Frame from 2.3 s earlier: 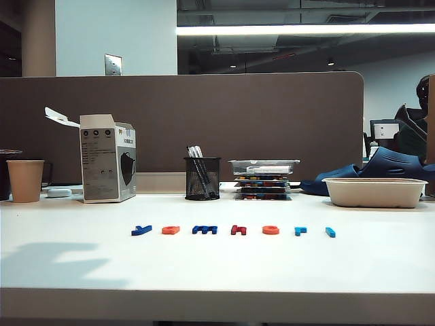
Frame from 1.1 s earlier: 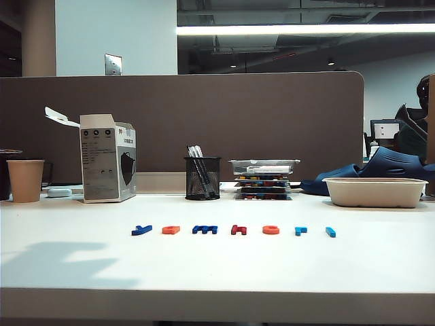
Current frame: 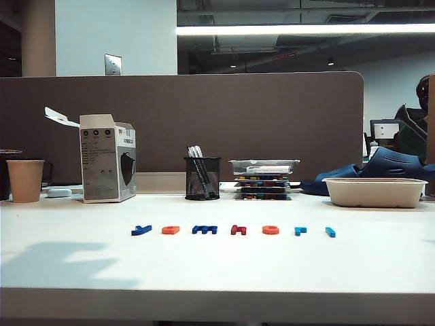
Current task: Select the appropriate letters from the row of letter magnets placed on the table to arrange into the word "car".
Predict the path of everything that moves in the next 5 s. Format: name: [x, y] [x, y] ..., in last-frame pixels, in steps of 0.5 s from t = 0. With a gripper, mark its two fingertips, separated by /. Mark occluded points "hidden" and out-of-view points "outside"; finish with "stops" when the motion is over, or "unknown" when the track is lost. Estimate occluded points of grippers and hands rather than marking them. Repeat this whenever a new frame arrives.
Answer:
robot's right gripper: outside outside [349, 6]/[349, 6] [348, 14]/[348, 14] [335, 43]/[335, 43] [305, 88]/[305, 88] [310, 102]/[310, 102] [291, 143]/[299, 146] [265, 173]/[288, 181] [257, 189]/[282, 197] [259, 207]/[283, 213]

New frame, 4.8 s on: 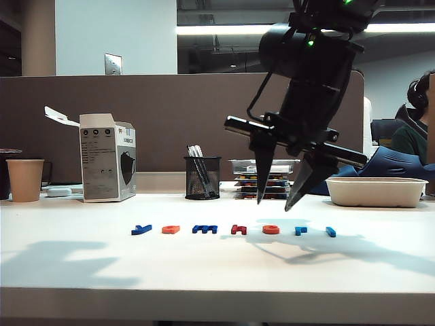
orange letter c magnet: [271, 230] [271, 230] [271, 230] [271, 230] [271, 230] [271, 230] [271, 230] [271, 230] [274, 230] [274, 232] [274, 238]
robot's right gripper: [260, 201]/[285, 208] [255, 213]/[280, 219] [256, 217]/[281, 223] [257, 222]/[280, 227] [259, 224]/[280, 228] [262, 225]/[283, 229] [258, 229]/[279, 231] [261, 231]/[282, 234] [267, 233]/[282, 234] [265, 234]/[277, 235] [266, 237]/[278, 239]

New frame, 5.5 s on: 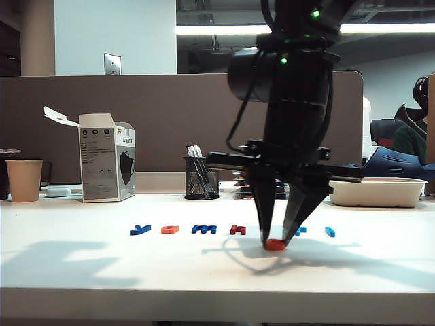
orange letter c magnet: [275, 244] [234, 251] [209, 245] [183, 246] [174, 246] stops
robot's right gripper: [266, 243]/[279, 244] [225, 247]/[239, 249] [198, 236]/[209, 238] [179, 243]/[189, 246] [170, 243]/[186, 249] [170, 244]/[188, 251] [173, 246]/[198, 255] [178, 236]/[208, 244] [162, 184]/[190, 191] [167, 182]/[193, 186] [181, 182]/[202, 184]

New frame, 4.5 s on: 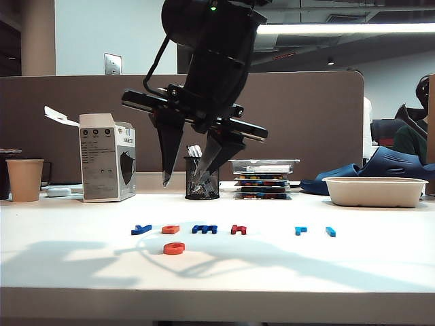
robot's right gripper: [167, 182]/[193, 186] [182, 182]/[203, 184] [175, 178]/[189, 179] [168, 200]/[181, 199] [168, 203]/[177, 200] [165, 215]/[177, 211] [161, 222]/[173, 218] [160, 229]/[172, 224] [162, 230]/[174, 225] [167, 229]/[173, 226] [170, 229]/[175, 226]

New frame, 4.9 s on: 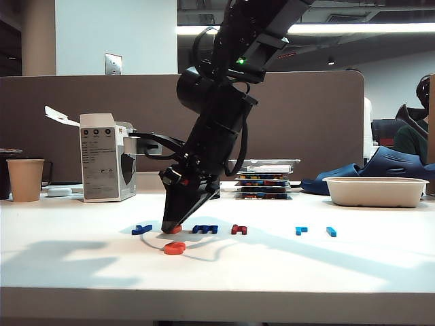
orange letter a magnet: [173, 229] [180, 221] [186, 207] [193, 193] [201, 183] [202, 152] [223, 159] [222, 187] [222, 213] [220, 235] [220, 245]
robot's right gripper: [170, 229]/[175, 226] [175, 223]/[180, 220] [178, 207]/[183, 205] [183, 180]/[188, 178] [195, 183]/[200, 183] [195, 146]/[200, 147] [218, 156]/[223, 157] [212, 182]/[217, 182] [211, 214]/[216, 213] [203, 226]/[208, 223] [215, 249]/[219, 245]

